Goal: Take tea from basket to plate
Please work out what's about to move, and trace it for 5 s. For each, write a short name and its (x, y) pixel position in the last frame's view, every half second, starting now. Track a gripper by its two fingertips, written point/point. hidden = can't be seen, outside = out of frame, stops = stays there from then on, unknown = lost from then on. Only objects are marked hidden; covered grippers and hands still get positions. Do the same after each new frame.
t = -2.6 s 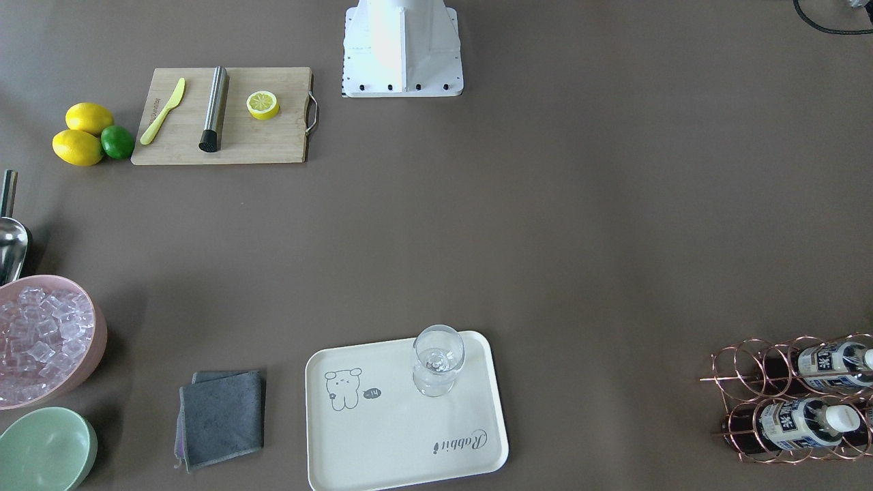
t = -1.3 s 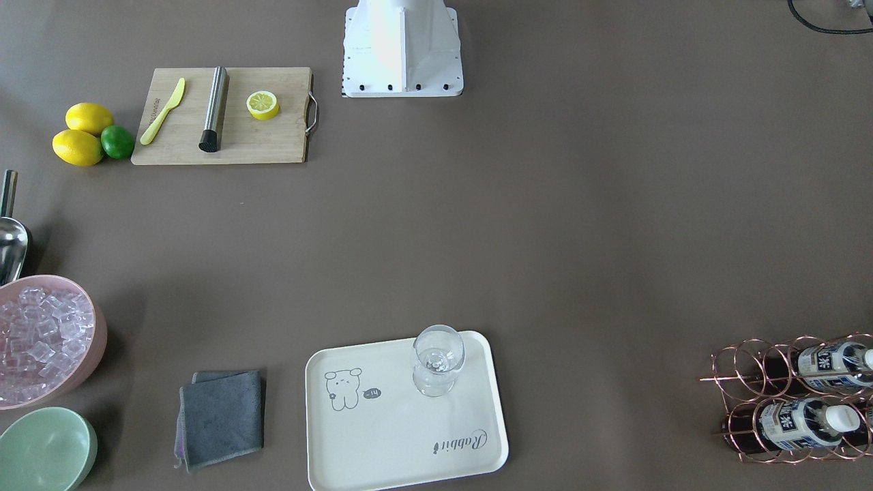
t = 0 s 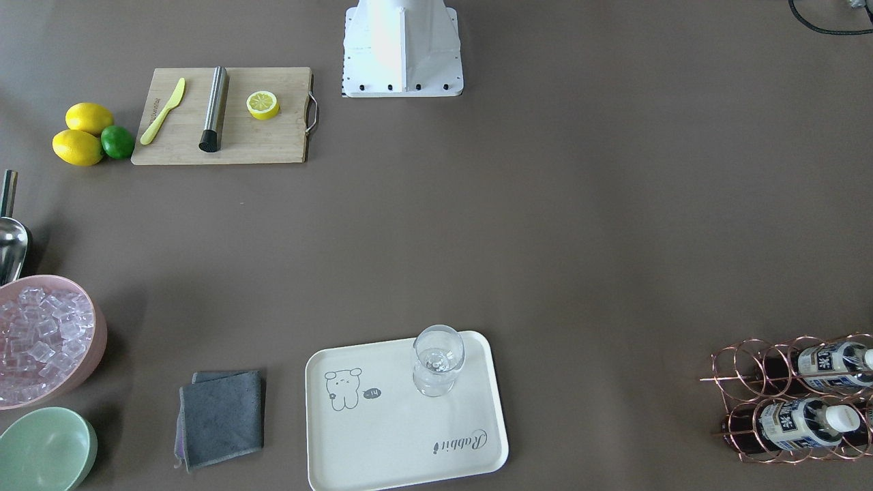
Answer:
copper wire basket: (799, 398) (802, 367) (806, 336) (781, 301) (707, 257) (633, 212) (577, 184) (530, 162) (482, 141) (447, 130) (413, 119)
tea bottle with white cap: (788, 426) (798, 402) (808, 379) (781, 347) (686, 300) (590, 253) (534, 225) (494, 205) (455, 186) (412, 169) (369, 153)
tea bottle with white cap: (821, 367) (827, 333) (834, 300) (808, 263) (723, 221) (639, 179) (578, 153) (527, 133) (477, 114) (444, 104) (412, 93)
tea bottle with white cap: (865, 424) hidden hidden hidden hidden (683, 215) (647, 195) (595, 166) (544, 138) (505, 135) (467, 132)
robot's left gripper: outside outside outside outside outside/(867, 156) (744, 133)/(733, 118) (636, 105)/(627, 91) (571, 76)/(562, 65) (512, 52)/(503, 41) (465, 47)/(459, 35) (420, 48)/(416, 37)

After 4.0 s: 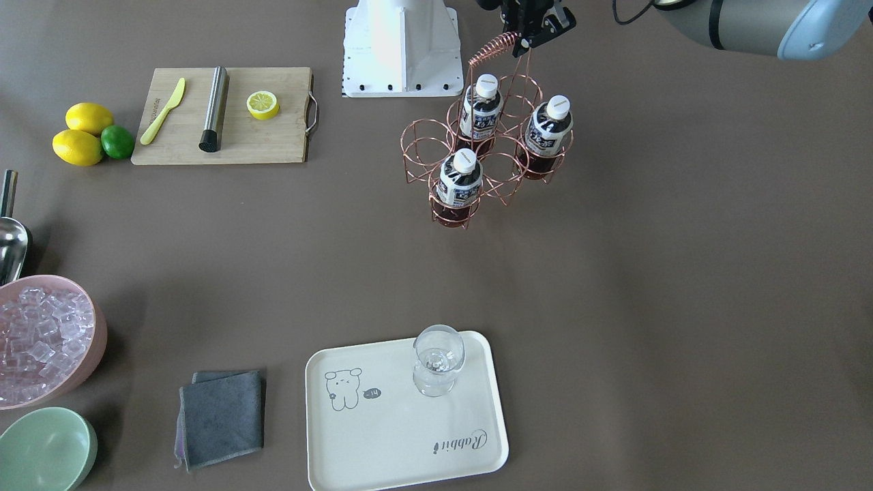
copper wire basket: (484, 142) (449, 131) (414, 120) (401, 124) (401, 137) stops
tea bottle with white cap: (457, 187) (414, 170) (371, 154) (356, 155) (357, 166) stops
tea bottle with white cap: (479, 115) (446, 104) (414, 94) (400, 98) (397, 110) stops
tea bottle with white cap: (546, 138) (507, 135) (469, 132) (452, 134) (449, 139) stops
robot's left gripper: (515, 53)/(506, 42) (468, 47)/(462, 36) (422, 48)/(418, 36) (400, 54)/(397, 43) (400, 56)/(398, 45) stops
robot's right gripper: outside outside outside outside outside outside (100, 163)/(46, 147) (243, 183)/(199, 160) (336, 171)/(292, 147) (361, 155)/(322, 137) (367, 149)/(338, 136)

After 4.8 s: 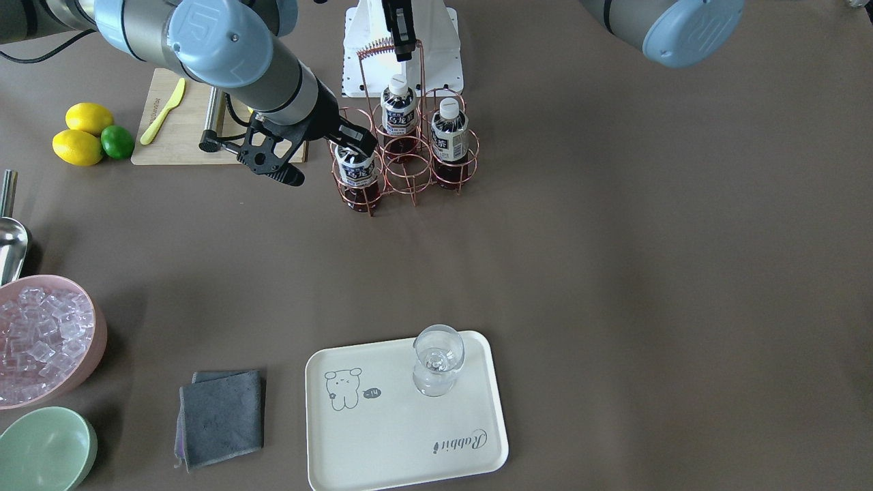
copper wire basket: (401, 140) (400, 143) (399, 145) (399, 145) (400, 139) (397, 143) (406, 143) (475, 160) (550, 178) (631, 201) (726, 241)
tea bottle with white cap: (357, 169) (359, 163) (361, 158) (361, 157) (320, 235) (266, 336) (297, 371) (320, 381) (342, 389) (359, 395) (359, 393)
tea bottle with white cap: (397, 113) (395, 115) (393, 117) (392, 118) (396, 116) (397, 120) (406, 121) (475, 135) (551, 151) (635, 171) (742, 206)
tea bottle with white cap: (449, 140) (449, 140) (450, 140) (450, 141) (447, 154) (445, 157) (458, 157) (535, 176) (618, 197) (704, 224) (798, 267)
robot's left gripper: (403, 60)/(401, 49) (404, 60)/(402, 49) (407, 63)/(404, 52) (407, 63)/(404, 52) (407, 62)/(404, 51) (413, 62)/(410, 51) (424, 59)/(421, 48) (470, 52)/(466, 40) (584, 70)/(577, 57) (743, 101)/(734, 87) outside
robot's right gripper: (367, 151)/(330, 135) (364, 146)/(346, 138) (362, 141)/(344, 133) (365, 123)/(346, 112) (289, 207)/(271, 192) (251, 317)/(231, 301) (285, 354)/(264, 341) (315, 371)/(294, 361) (362, 363)/(340, 354) (378, 365)/(328, 349) (384, 353)/(321, 334)

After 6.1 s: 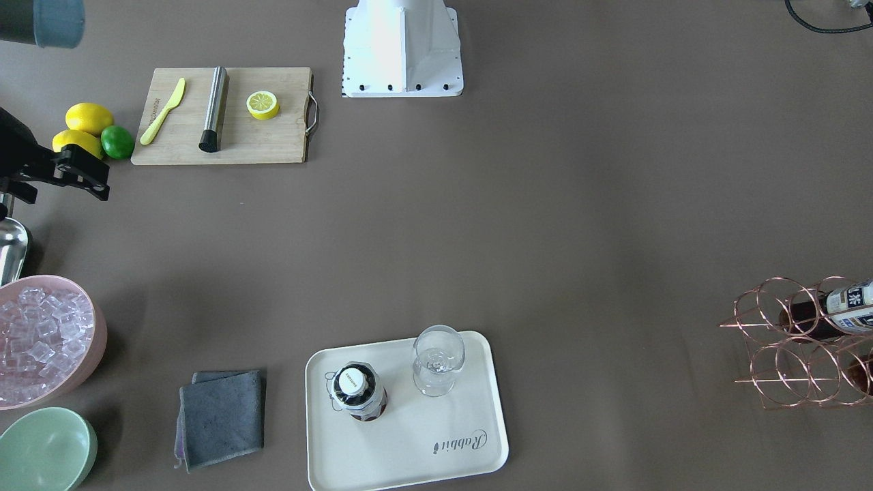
copper wire basket: (808, 342) (802, 363) (800, 369) stops
tea bottle with white cap: (838, 311) (831, 332) (827, 338) (824, 338) (821, 338) stops
tea bottle with white cap: (866, 371) (861, 394) (858, 401) (855, 401) stops
robot's right gripper: (107, 195)/(40, 199) outside outside outside outside outside outside outside stops

